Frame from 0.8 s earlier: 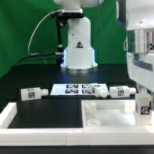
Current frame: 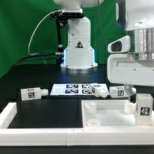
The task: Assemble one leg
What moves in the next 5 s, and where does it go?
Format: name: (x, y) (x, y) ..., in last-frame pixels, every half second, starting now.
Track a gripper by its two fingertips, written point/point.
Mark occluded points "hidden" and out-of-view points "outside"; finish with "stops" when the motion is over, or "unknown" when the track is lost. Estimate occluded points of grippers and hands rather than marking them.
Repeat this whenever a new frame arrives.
white tagged table leg: (144, 110) (144, 110) (143, 110) (143, 110) (144, 110) (144, 110) (144, 110) (144, 110) (140, 109) (136, 109) (132, 107)
white square tabletop: (117, 116) (117, 116) (117, 116) (117, 116) (117, 116) (117, 116) (117, 116) (117, 116) (115, 116) (113, 115) (108, 113)
gripper: (136, 103)/outside (132, 105)/outside (137, 104)/(149, 106) (143, 103)/(146, 107) (145, 103)/(145, 107) (139, 100)/(152, 107) (131, 104)/outside (127, 108)/outside (140, 109)/(142, 110) (141, 109)/(142, 109) (145, 92)/(145, 92)

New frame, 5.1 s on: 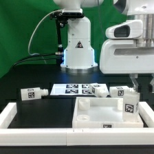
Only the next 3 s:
white tagged table leg: (131, 107) (131, 107) (131, 107) (131, 107) (130, 106) (130, 106) (139, 110)
white square tabletop: (108, 113) (108, 113) (108, 113) (107, 113) (107, 113) (107, 113) (114, 115)
gripper: (144, 92)/(144, 92) (125, 92)/(151, 92) (116, 96)/(146, 97) (117, 98)/(146, 100) (120, 99)/(138, 101) (124, 99)/(135, 102) (133, 100)/(137, 104)

